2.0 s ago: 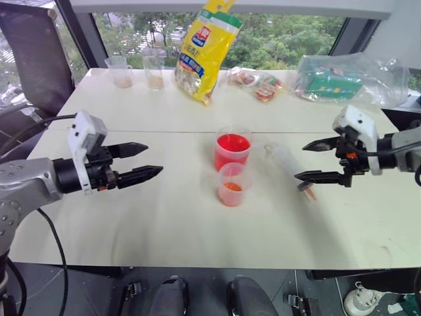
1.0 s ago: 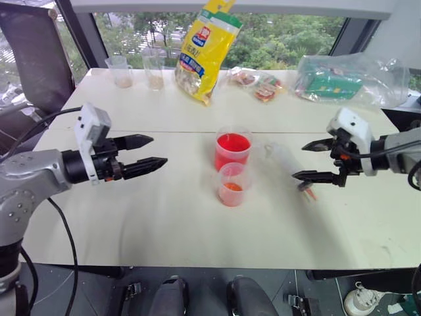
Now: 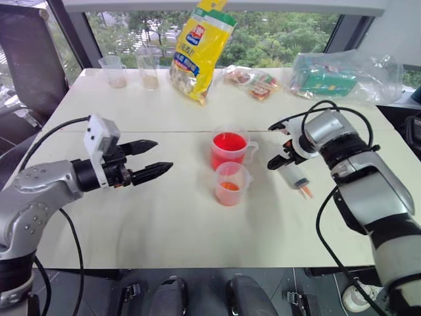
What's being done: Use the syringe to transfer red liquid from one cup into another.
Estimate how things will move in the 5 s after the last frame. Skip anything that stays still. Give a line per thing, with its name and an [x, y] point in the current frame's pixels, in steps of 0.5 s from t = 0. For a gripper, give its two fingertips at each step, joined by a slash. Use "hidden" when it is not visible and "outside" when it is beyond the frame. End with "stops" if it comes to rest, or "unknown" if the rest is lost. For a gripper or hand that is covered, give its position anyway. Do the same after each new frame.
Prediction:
clear plastic syringe: [286, 165] [287, 165] [260, 141] [232, 117] [226, 115] [225, 122] [226, 121] [227, 118] [228, 115] [228, 113] [231, 105]
left gripper: [159, 144]/[174, 163] [154, 135]/[170, 155] [164, 114]/[180, 135] [174, 94]/[189, 115] [195, 90]/[209, 110] [219, 90]/[232, 109] [225, 91]/[233, 98] [227, 87]/[236, 92] [229, 82]/[238, 87] [230, 78]/[239, 84] [217, 77]/[227, 86]
right gripper: [289, 149]/[268, 167] [285, 153]/[273, 163] [261, 129]/[246, 139] [236, 105]/[219, 115] [230, 105]/[213, 115] [228, 110]/[212, 121] [229, 109]/[212, 120] [230, 107]/[214, 118] [232, 107]/[216, 117] [232, 108]/[216, 118] [235, 100]/[217, 111]

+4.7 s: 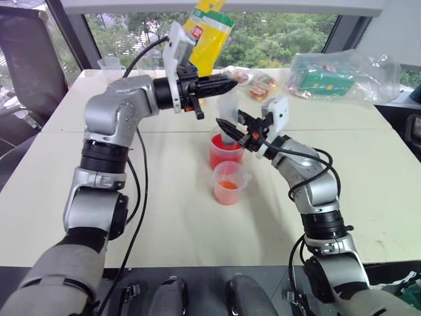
clear plastic syringe: [228, 113] [232, 100] [236, 87] [238, 113] [235, 138] [234, 139] [232, 140] [229, 139] [228, 139] [227, 137] [242, 145]
left gripper: [230, 78]/[238, 82] [208, 76]/[219, 88] [185, 75]/[200, 94] [190, 72]/[204, 93] [206, 78]/[219, 99] [222, 86]/[233, 100] [232, 90]/[240, 97] [230, 90]/[237, 96] [228, 93]/[236, 100] [205, 93]/[216, 115] [194, 100]/[206, 124]
right gripper: [232, 108]/[216, 118] [236, 95]/[218, 106] [241, 81]/[220, 93] [242, 107]/[223, 120] [237, 129]/[221, 142] [237, 131]/[220, 144] [235, 130]/[219, 144] [232, 128]/[215, 141] [230, 126]/[212, 140] [229, 124]/[211, 137] [244, 132]/[225, 145]

